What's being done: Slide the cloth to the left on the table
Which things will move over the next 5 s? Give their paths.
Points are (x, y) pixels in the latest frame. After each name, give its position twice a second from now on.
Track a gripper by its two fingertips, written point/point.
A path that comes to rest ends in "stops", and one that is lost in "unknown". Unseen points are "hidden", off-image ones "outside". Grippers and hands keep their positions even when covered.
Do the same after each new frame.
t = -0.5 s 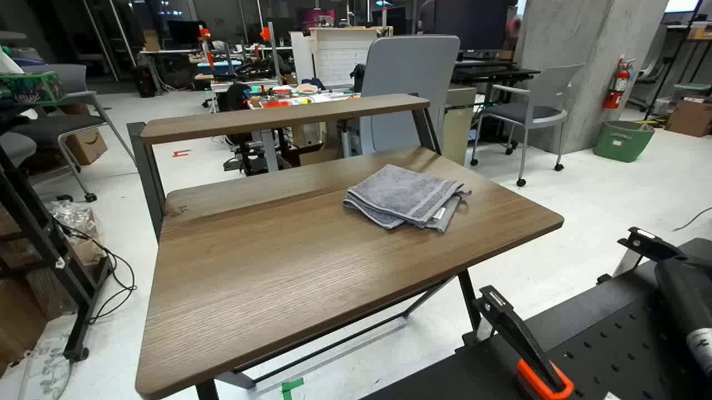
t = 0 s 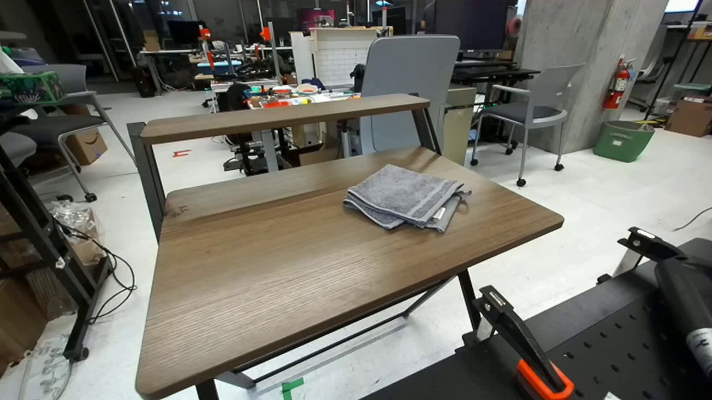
gripper: outside outside outside outside outside outside outside outside outside outside (538, 23)/(452, 30)

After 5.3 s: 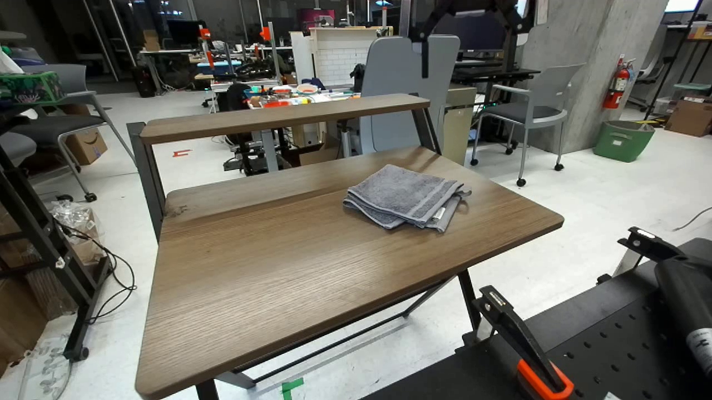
folded grey cloth: (405, 198) (405, 198) (405, 198) (405, 198) (405, 198) (405, 198) (405, 198) (397, 202) (366, 215) (325, 233) (303, 242)
gripper: (505, 72)/(430, 77) (502, 73)/(428, 78) (488, 103)/(416, 109) (478, 136)/(415, 141) (475, 148)/(420, 152) (453, 171)/(404, 172) (427, 188)/(383, 188) (413, 202)/(370, 202) (383, 214)/(336, 217) (347, 232)/(294, 240) (325, 235)/(268, 248)

